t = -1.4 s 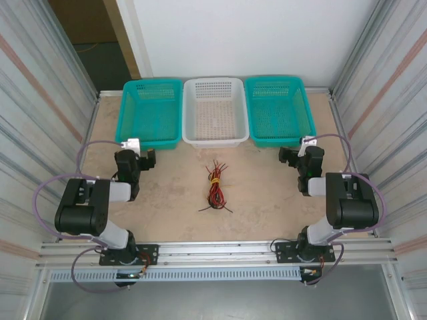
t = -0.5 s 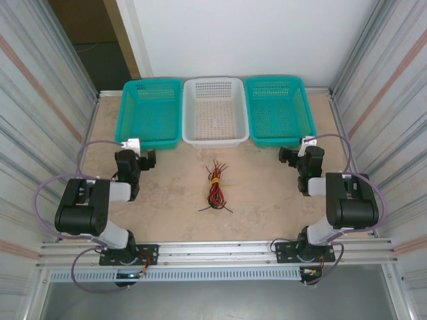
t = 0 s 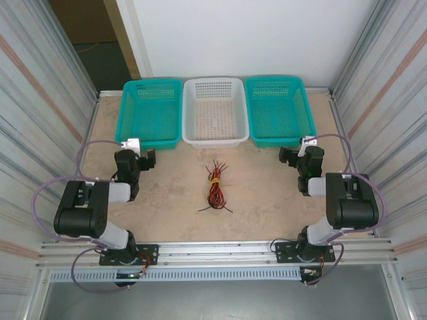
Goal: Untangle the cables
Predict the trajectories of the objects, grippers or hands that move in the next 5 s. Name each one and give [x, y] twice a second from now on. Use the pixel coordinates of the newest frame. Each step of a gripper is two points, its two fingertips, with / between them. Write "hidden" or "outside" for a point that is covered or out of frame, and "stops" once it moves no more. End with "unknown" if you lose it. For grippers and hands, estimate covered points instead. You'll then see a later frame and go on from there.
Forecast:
bundle of tangled cables: [216, 189] [216, 189] [216, 189] [216, 189] [217, 187] [215, 182] [210, 187] [206, 191] [206, 185] [207, 177] [208, 171]
yellow cable: [214, 181] [214, 181] [214, 181] [214, 181] [215, 182] [213, 177] [207, 181] [202, 185] [202, 179] [202, 171] [204, 165]
red cable: [216, 187] [216, 187] [216, 187] [216, 187] [217, 186] [215, 181] [211, 186] [206, 192] [207, 186] [207, 178] [209, 173]
black cable: [215, 191] [215, 191] [215, 191] [215, 191] [217, 189] [216, 185] [211, 189] [207, 193] [208, 187] [208, 180] [210, 174]
robot's left gripper: [127, 151]/[149, 150] [123, 145]/[147, 143] [157, 166]/[177, 165] [174, 174]/[192, 172] [175, 176]/[192, 171] [188, 167]/[203, 160] [196, 173]/[208, 167] [201, 184]/[209, 178] [205, 179]/[208, 176] [204, 164]/[205, 162] [204, 159]/[205, 158]
robot's right gripper: [286, 147]/[307, 150] [295, 139]/[318, 147] [267, 162]/[292, 170] [213, 196]/[235, 193] [214, 195]/[218, 194] [217, 193]/[220, 192] [214, 199]/[215, 198] [211, 201]/[212, 200] [210, 201]/[213, 198] [222, 172]/[240, 163] [211, 167]/[220, 166]

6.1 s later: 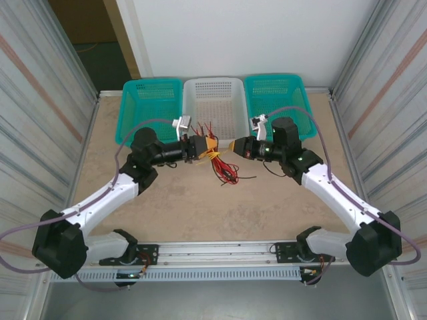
bundle of tangled cables: [219, 161] [216, 130] [200, 136] [209, 155] [199, 145] [188, 135] [178, 142] [183, 154] [172, 188] [187, 196] [198, 198]
yellow cable: [213, 155] [214, 135] [202, 145] [214, 141] [209, 143] [205, 146] [212, 144] [234, 145] [295, 127] [306, 115] [303, 103]
red cable: [220, 163] [219, 133] [204, 139] [213, 158] [203, 148] [192, 137] [184, 145] [192, 156] [203, 180] [213, 182] [223, 183]
black cable: [222, 164] [220, 132] [205, 138] [214, 158] [204, 147] [193, 136] [184, 142] [187, 152] [175, 171] [183, 174] [194, 173]
robot's left gripper: [216, 146]/[216, 145] [210, 116]/[210, 115] [190, 125]/[191, 124] [202, 142]/[203, 142] [203, 136]/[203, 136] [172, 120]/[174, 120] [159, 133]/[162, 132] [165, 153]/[167, 153] [154, 177]/[157, 176] [164, 185]/[166, 184] [191, 176]/[206, 174]
robot's right gripper: [231, 145]/[231, 146] [222, 160]/[222, 160] [226, 161]/[226, 161] [250, 111]/[250, 111] [231, 136]/[231, 136] [229, 162]/[229, 162] [279, 132]/[279, 132] [309, 119]/[309, 119] [352, 100]/[352, 101] [372, 79]/[372, 80] [363, 53]/[364, 53]

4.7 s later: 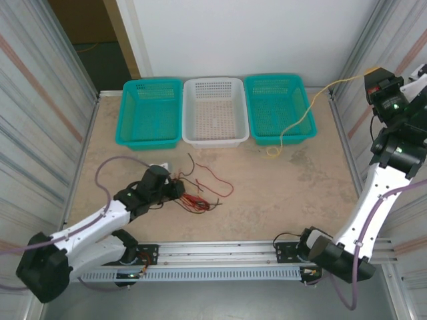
bundle of tangled cables: [193, 199] [201, 198] [205, 198] [202, 201] stops
yellow cable: [308, 111] [301, 98] [290, 91] [286, 96] [289, 98] [288, 99] [281, 101] stops
red cable: [216, 183] [226, 184] [234, 185] [234, 185] [234, 185] [234, 185] [234, 185] [234, 185] [234, 185] [233, 185] [234, 163]
black cable: [187, 175] [199, 172] [205, 169] stops
robot's left gripper: [180, 187]/[184, 186] [190, 175]/[205, 173] [177, 172]/[192, 168] [179, 175]/[193, 170] [181, 176]/[194, 172] [182, 180]/[196, 176] [183, 180]/[196, 175] [186, 178]/[195, 175] [197, 180]/[207, 177] [205, 180]/[212, 178] [206, 183]/[206, 183]
robot's right gripper: [370, 70]/[370, 70] [360, 46]/[360, 46] [332, 44]/[333, 44] [324, 52]/[324, 52] [334, 46]/[335, 47] [313, 66]/[317, 72] [300, 72]/[308, 83] [249, 144]/[264, 145] [236, 181]/[250, 179] [240, 178]/[240, 178] [241, 152]/[241, 152]

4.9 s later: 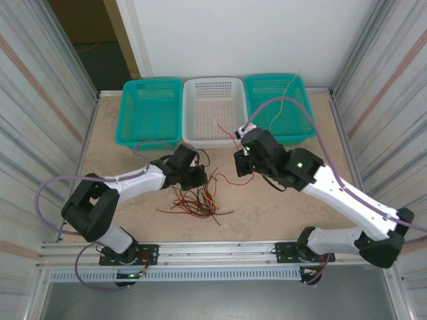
bundle of tangled cables: [198, 202] [206, 203] [214, 203] stops
red cable: [232, 164] [247, 155] [245, 147] [241, 145] [241, 144] [243, 139] [247, 134] [251, 128] [240, 124] [221, 120] [207, 116]
robot's left gripper: [206, 182]/[207, 181] [199, 189]/[201, 188] [203, 165]/[214, 165] [217, 165]/[224, 166] [202, 162]/[210, 162] [203, 158]/[209, 159] [213, 159]/[213, 159] [223, 177]/[223, 178] [215, 162]/[215, 162] [203, 139]/[203, 139] [199, 139]/[199, 139]
robot's right gripper: [238, 155]/[239, 155] [261, 136]/[261, 136] [261, 131]/[262, 130] [257, 129]/[257, 128] [258, 125]/[259, 125] [255, 124]/[256, 124] [253, 118]/[254, 118] [278, 85]/[279, 85] [262, 88]/[273, 93] [214, 155]/[234, 146] [207, 162]/[222, 152]

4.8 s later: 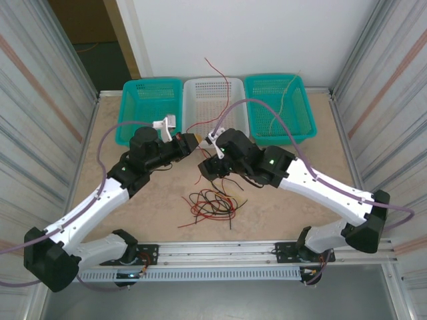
red cable: [209, 117] [202, 113] [195, 109] [205, 110] [219, 111] [225, 111] stops
black cable: [209, 171] [209, 171] [209, 171] [209, 171] [209, 171] [209, 171] [209, 171] [209, 171] [205, 172] [193, 168] [188, 168]
robot's left gripper: [201, 139]/[201, 139] [196, 137]/[196, 136] [193, 129]/[193, 129] [190, 113]/[191, 113] [201, 88]/[203, 88] [195, 110]/[212, 106] [174, 136]/[187, 133] [170, 172]/[178, 169] [171, 174]/[178, 171] [181, 163]/[188, 159] [187, 157]/[188, 156]
robot's right gripper: [204, 164]/[222, 152] [213, 157]/[219, 153] [209, 168]/[210, 168] [222, 161]/[236, 153] [256, 152]/[274, 149] [261, 154]/[278, 152] [236, 169]/[252, 166] [209, 176]/[221, 174] [206, 176]/[206, 176] [194, 173]/[194, 173] [190, 177]/[190, 176]

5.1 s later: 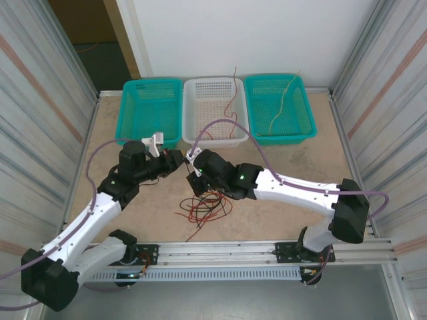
black cable: [187, 168] [192, 137] [196, 119] [197, 114] [198, 113] [198, 118] [186, 131] [171, 125] [156, 118] stops
robot's left gripper: [187, 156]/[188, 156] [176, 148]/[183, 145] [185, 155]/[195, 157] [202, 147]/[211, 153] [204, 139]/[211, 146] [206, 139]/[206, 139] [173, 104]/[173, 104] [142, 81]/[157, 80] [161, 119]/[176, 118] [178, 171]/[189, 170] [179, 171]/[188, 170]
robot's right gripper: [190, 177]/[190, 176] [195, 149]/[196, 149] [201, 122]/[201, 122] [205, 116]/[205, 116] [203, 117]/[203, 117] [207, 119]/[211, 117] [232, 132]/[245, 133] [219, 154]/[232, 154] [222, 166]/[235, 166] [219, 188]/[228, 187] [211, 175]/[218, 174]

